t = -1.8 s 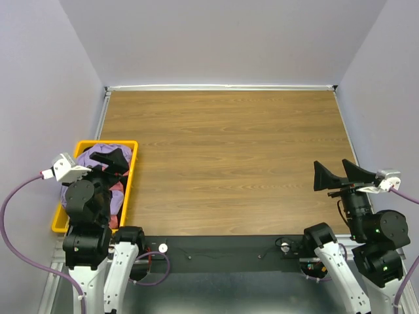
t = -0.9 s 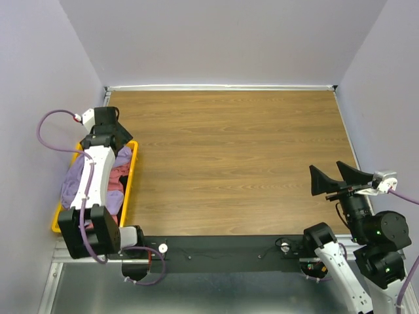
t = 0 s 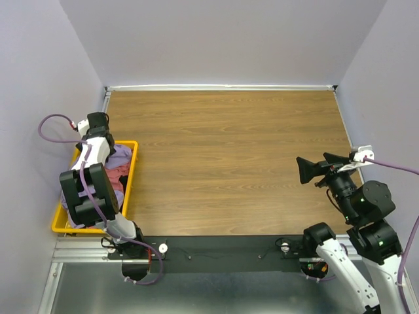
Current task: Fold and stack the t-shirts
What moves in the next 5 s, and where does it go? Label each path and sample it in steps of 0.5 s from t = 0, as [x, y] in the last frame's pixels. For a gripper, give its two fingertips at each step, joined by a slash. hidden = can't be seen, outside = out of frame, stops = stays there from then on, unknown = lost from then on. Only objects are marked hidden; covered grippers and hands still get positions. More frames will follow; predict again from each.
purple t-shirt: [96, 183] [108, 160] [121, 137] [203, 110] [263, 132] [266, 158] [264, 162] [264, 162] [264, 159] [263, 156] [262, 155]
robot's left gripper: [94, 165]/[105, 157] [96, 162]/[96, 162] [82, 81]/[82, 81] [206, 36]/[206, 36] [250, 63]/[251, 63] [198, 112]/[217, 109] [230, 155]/[247, 162] [218, 176]/[235, 183] [211, 174]/[230, 180] [213, 172]/[231, 178] [232, 174]/[238, 177]
robot's right gripper: [298, 156]/[323, 152] [292, 155]/[317, 150] [287, 155]/[311, 149] [298, 151]/[323, 149] [304, 148]/[329, 149] [282, 146]/[306, 148] [269, 165]/[283, 167] [264, 172]/[273, 173] [266, 122]/[266, 122] [274, 104]/[291, 109] [276, 162]/[290, 167]

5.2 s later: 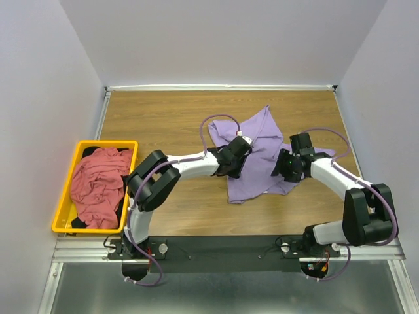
purple t-shirt: [262, 155] [244, 157] [239, 158] [239, 158] [239, 158] [239, 158] [238, 158] [216, 148] [218, 145] stops
robot's left gripper: [232, 171]/[238, 173] [211, 136]/[218, 137] [183, 126]/[200, 125] [223, 165]/[239, 170] [229, 171]/[242, 176] [231, 175]/[236, 177] [216, 163]/[216, 163] [187, 113]/[191, 114] [174, 115]/[190, 115] [184, 161]/[199, 161] [184, 162]/[200, 162]
robot's right gripper: [272, 174]/[285, 179] [225, 186]/[236, 188] [227, 168]/[240, 167] [255, 183]/[267, 182] [261, 189]/[272, 188] [263, 193]/[274, 193] [262, 196]/[262, 196] [212, 183]/[216, 183] [242, 149]/[252, 148] [271, 145]/[282, 146] [272, 155]/[283, 155]

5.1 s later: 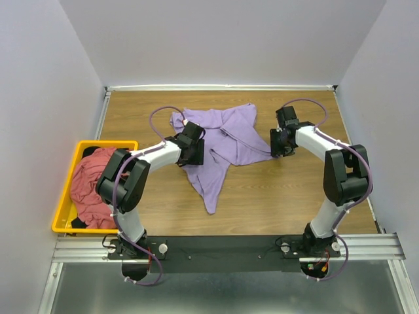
purple t-shirt: [219, 145] [219, 145] [220, 145] [228, 147] [228, 147] [228, 147] [232, 146] [238, 144] [238, 140] [239, 135] [240, 133]
robot's left gripper: [184, 162]/[200, 162] [183, 161]/[199, 162] [182, 161]/[198, 162] [180, 160]/[196, 161] [179, 160]/[195, 161] [179, 161]/[195, 162] [179, 161]/[194, 162] [178, 160]/[194, 160] [179, 152]/[194, 153] [169, 136]/[183, 134] [164, 141]/[179, 138]
robot's right gripper: [273, 155]/[283, 155] [273, 155]/[282, 155] [282, 153]/[282, 153] [303, 165]/[304, 165] [258, 139]/[270, 139] [230, 140]/[242, 137] [255, 132]/[255, 132] [306, 118]/[316, 121] [280, 147]/[290, 150] [295, 133]/[303, 138] [294, 132]/[305, 138]

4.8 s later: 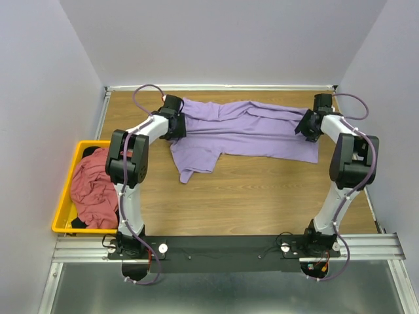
robot's left gripper: [167, 138]/[181, 136] [173, 151]/[183, 149] [180, 162]/[186, 161] [179, 158]/[184, 157] [172, 157]/[187, 155] [168, 184]/[183, 180] [172, 182]/[179, 180] [176, 180]/[176, 180] [173, 171]/[173, 171] [177, 172]/[177, 172] [176, 173]/[176, 173]
robot's right gripper: [297, 133]/[307, 139] [244, 142]/[250, 143] [209, 169]/[211, 169] [221, 177]/[223, 177] [225, 165]/[242, 162] [245, 173]/[265, 171] [251, 176]/[272, 175] [275, 165]/[297, 170] [307, 158]/[323, 169] [312, 155]/[324, 165] [312, 155]/[322, 164]

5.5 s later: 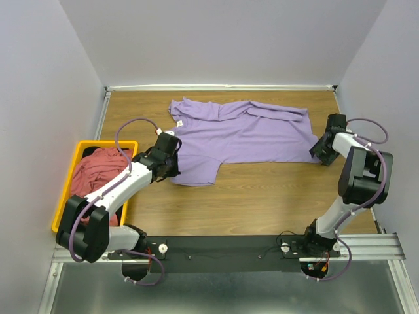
purple t-shirt: [239, 136] [238, 136] [233, 117] [230, 87] [235, 129] [238, 158] [240, 167] [241, 166] [241, 167] [242, 170] [242, 172]
robot's left gripper: [175, 172]/[175, 172] [173, 170]/[173, 170] [156, 104]/[156, 104] [84, 42]/[84, 42] [46, 36]/[46, 36] [156, 90]/[156, 90] [169, 98]/[169, 98] [171, 100]/[171, 100] [170, 102]/[170, 102] [173, 121]/[173, 121] [177, 130]/[177, 130]
robot's right gripper: [312, 156]/[321, 164] [312, 157]/[312, 157] [324, 115]/[324, 115] [373, 66]/[373, 66] [382, 64]/[382, 64] [318, 105]/[318, 105] [309, 119]/[309, 119] [310, 112]/[310, 112] [314, 113]/[314, 113] [315, 117]/[315, 117] [315, 120]/[315, 120]

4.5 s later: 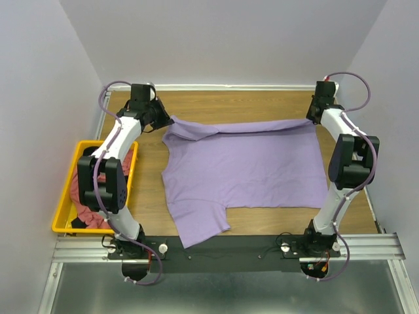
robot's left gripper: [173, 121]/[173, 121] [177, 130]/[177, 130] [177, 145]/[177, 145] [177, 158]/[179, 156] [166, 150]/[176, 141] [168, 137]/[175, 132] [171, 134]/[173, 133] [169, 138]/[169, 138] [165, 133]/[170, 130] [175, 120]/[175, 120] [179, 120]/[179, 120]
robot's right gripper: [315, 117]/[315, 117] [315, 120]/[315, 120] [317, 134]/[317, 134] [311, 138]/[320, 143] [314, 126]/[325, 133] [305, 125]/[314, 132] [302, 127]/[311, 133] [301, 129]/[310, 135] [302, 123]/[311, 130] [301, 123]/[307, 128] [303, 119]/[308, 123]

